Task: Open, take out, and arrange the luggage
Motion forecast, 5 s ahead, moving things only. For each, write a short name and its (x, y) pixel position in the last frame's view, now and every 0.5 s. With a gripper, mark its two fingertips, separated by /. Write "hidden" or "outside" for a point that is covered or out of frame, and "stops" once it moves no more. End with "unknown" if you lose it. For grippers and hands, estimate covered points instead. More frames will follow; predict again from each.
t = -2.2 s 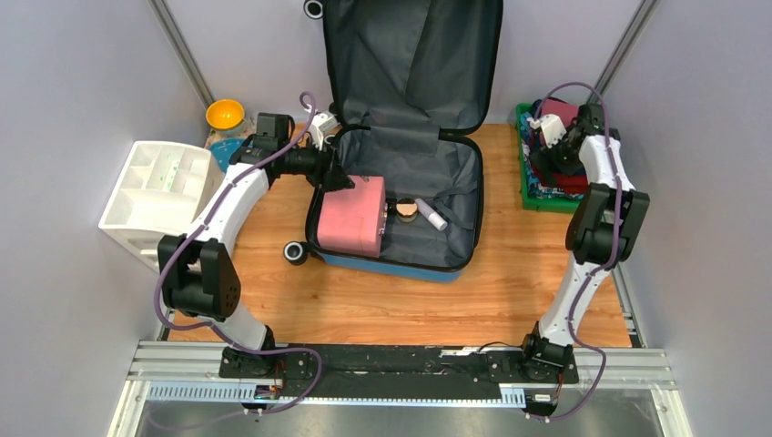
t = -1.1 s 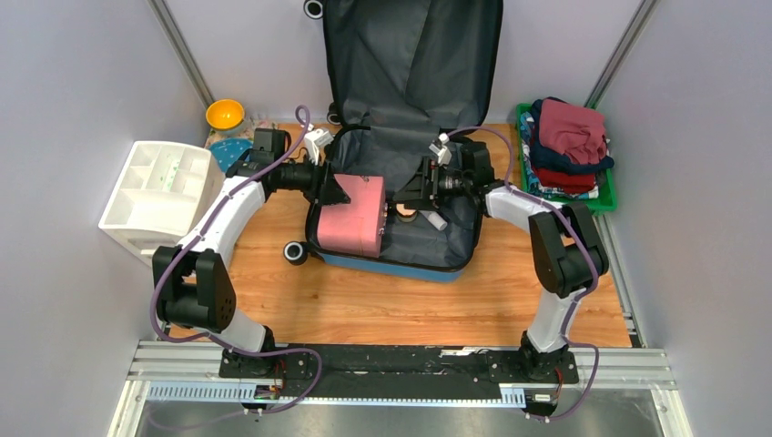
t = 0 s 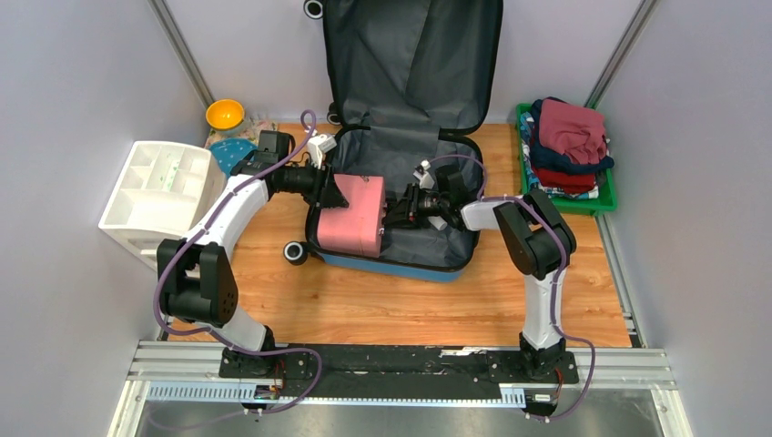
robot's left gripper: (344, 201)/(349, 204) (343, 201)/(348, 204) (343, 200)/(347, 203) (343, 199)/(348, 202) (343, 199)/(348, 201) (343, 197)/(347, 199) (343, 196)/(348, 199) (343, 196)/(347, 199) (343, 195)/(348, 198) (343, 196)/(348, 199) (328, 178)/(342, 187)
robot's right gripper: (382, 221)/(384, 223) (383, 220)/(384, 221) (391, 216)/(400, 221) (390, 214)/(399, 223) (387, 201)/(393, 212) (386, 212)/(392, 219) (383, 218)/(395, 227) (383, 212)/(387, 220) (386, 207)/(389, 212) (387, 216)/(387, 217) (388, 201)/(388, 202)

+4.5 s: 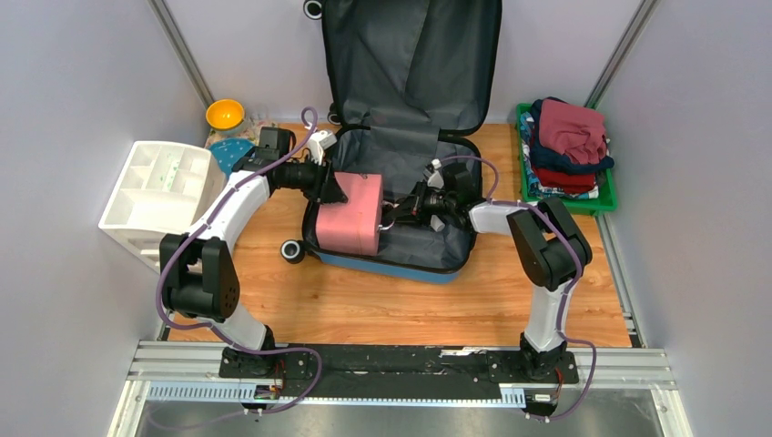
pink case with metal handle: (349, 214) (358, 203) (416, 169) (552, 170) (586, 227) (592, 241) stops
robot's left gripper: (343, 196)/(348, 200) (326, 176)/(341, 185) (317, 172)/(333, 182) (323, 171)/(337, 182) (328, 175)/(341, 185) (325, 179)/(338, 189) (320, 184)/(335, 193) (306, 185)/(323, 192) (295, 203)/(314, 208) stops
robot's right gripper: (387, 217)/(387, 217) (388, 199)/(388, 199) (428, 158)/(429, 158) (561, 155)/(563, 155) (618, 225)/(619, 225) (609, 226)/(611, 226) (609, 194)/(638, 196) (544, 167)/(570, 159) (443, 210)/(455, 198) (424, 225)/(434, 216) (419, 220)/(427, 213)

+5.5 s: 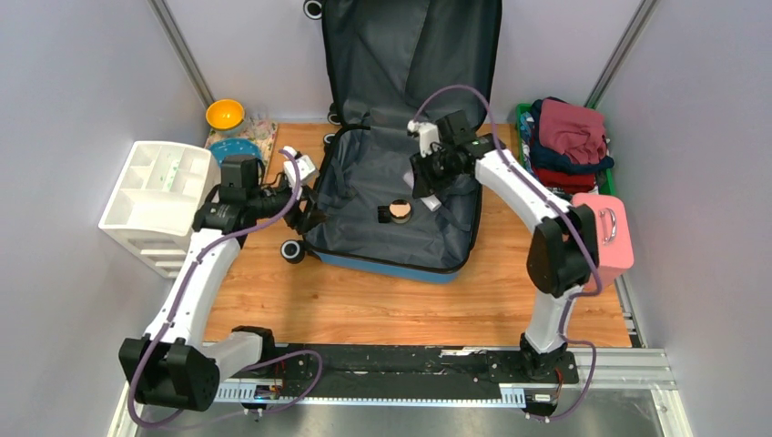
lavender bottle with white cap: (422, 192) (410, 195) (396, 204) (390, 206) (383, 204) hidden hidden hidden hidden hidden hidden
robot's left gripper: (320, 197)/(332, 217) (384, 214)/(379, 237) (399, 206)/(395, 226) (405, 213)/(401, 229) (404, 210)/(403, 219) (348, 147)/(356, 156) (240, 126)/(252, 128) (138, 112)/(152, 109) (100, 118)/(112, 112) (112, 126)/(123, 120) (124, 130)/(139, 122)
robot's right gripper: (416, 197)/(423, 193) (402, 189)/(410, 192) (388, 205)/(396, 207) (381, 209)/(389, 211) (373, 203)/(394, 208) (440, 116)/(463, 128) (438, 127)/(462, 136) (438, 133)/(463, 141) stops

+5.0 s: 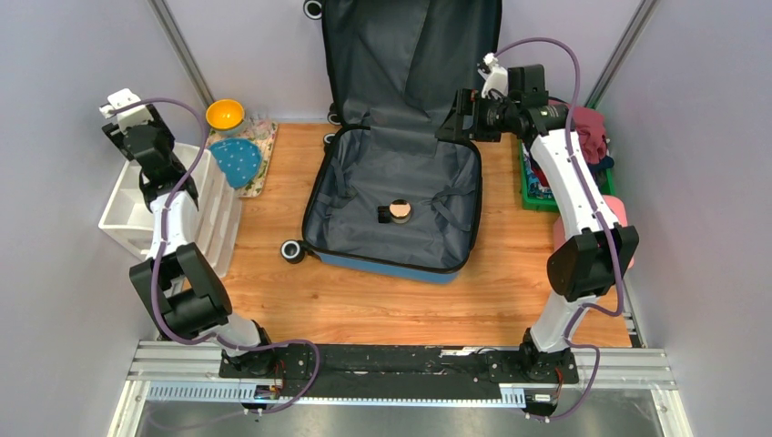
robot's left gripper: (122, 131)/(143, 120) (114, 124)/(146, 109) (187, 145)/(218, 141) (230, 164)/(257, 166) (282, 178)/(304, 184) (356, 187)/(373, 198) (385, 204)/(402, 218) (394, 204)/(409, 220) (401, 197)/(414, 211) (394, 205)/(409, 221) (395, 205)/(408, 219)
robot's right gripper: (438, 135)/(464, 136) (431, 155)/(455, 143) (402, 212)/(415, 188) (398, 225)/(410, 201) (392, 225)/(405, 199) (442, 174)/(466, 154) (468, 179)/(497, 163) stops

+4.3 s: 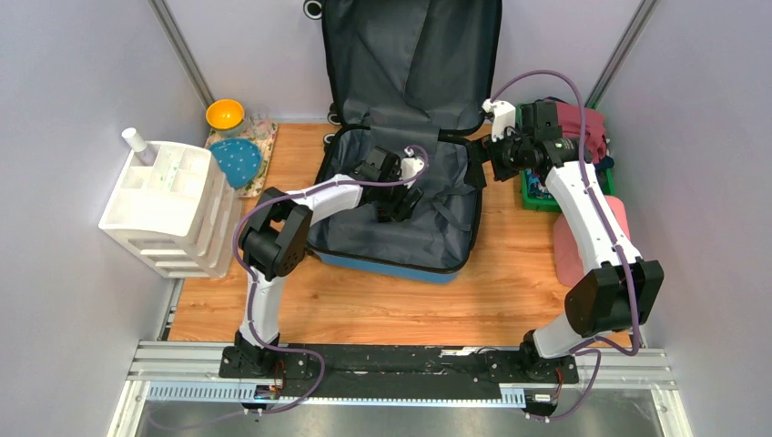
round beige cosmetic jar: (401, 211) hidden hidden hidden hidden hidden hidden hidden (136, 210) stops
robot's left gripper: (397, 200)/(412, 216) (394, 205)/(409, 220) (396, 205)/(407, 217) (364, 164)/(379, 177) (236, 181)/(259, 188) (154, 203)/(181, 200) (135, 209)/(162, 206) (126, 207)/(155, 205) (117, 189)/(154, 189) (269, 168)/(290, 179) (320, 177)/(336, 187)
robot's right gripper: (466, 180)/(495, 167) (466, 180)/(495, 167) (466, 181)/(495, 168) (462, 182)/(489, 170) (451, 186)/(477, 173) (439, 183)/(464, 169) (437, 183)/(462, 168) (436, 184)/(461, 169) (435, 185)/(460, 170) (430, 189)/(454, 173) (407, 208)/(423, 188)

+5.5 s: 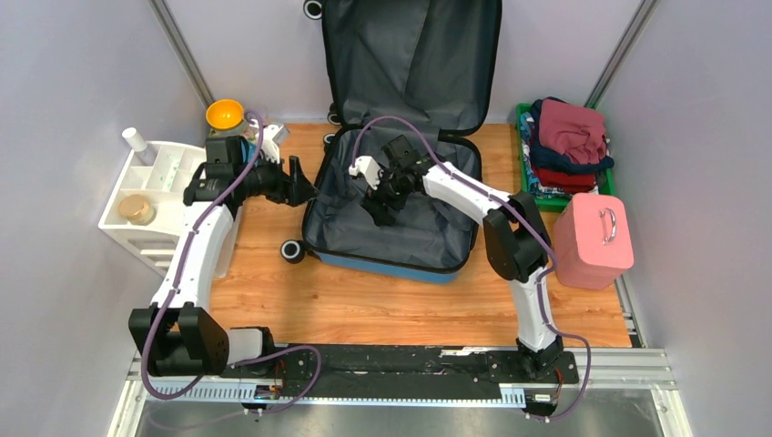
small black jar: (382, 214) (382, 214) (382, 214) (381, 203) (381, 189) (374, 194) (371, 197) (370, 198) (378, 200) (387, 205) (387, 217)
robot's left gripper: (301, 186)/(319, 192) (300, 187)/(319, 193) (300, 188)/(319, 194) (301, 187)/(319, 198) (343, 196)/(358, 219) (365, 188)/(379, 214) (371, 189)/(384, 208) (376, 192)/(382, 201) (375, 191)/(381, 197) (385, 204)/(386, 206) (386, 217)/(384, 218)
robot's right gripper: (379, 223)/(388, 199) (382, 219)/(390, 198) (383, 220)/(388, 204) (381, 211)/(389, 201) (381, 190)/(389, 192) (375, 195)/(382, 199) (373, 196)/(379, 201) (371, 197)/(378, 202) (408, 166)/(421, 161) (414, 238)/(415, 195) (390, 225)/(395, 183)

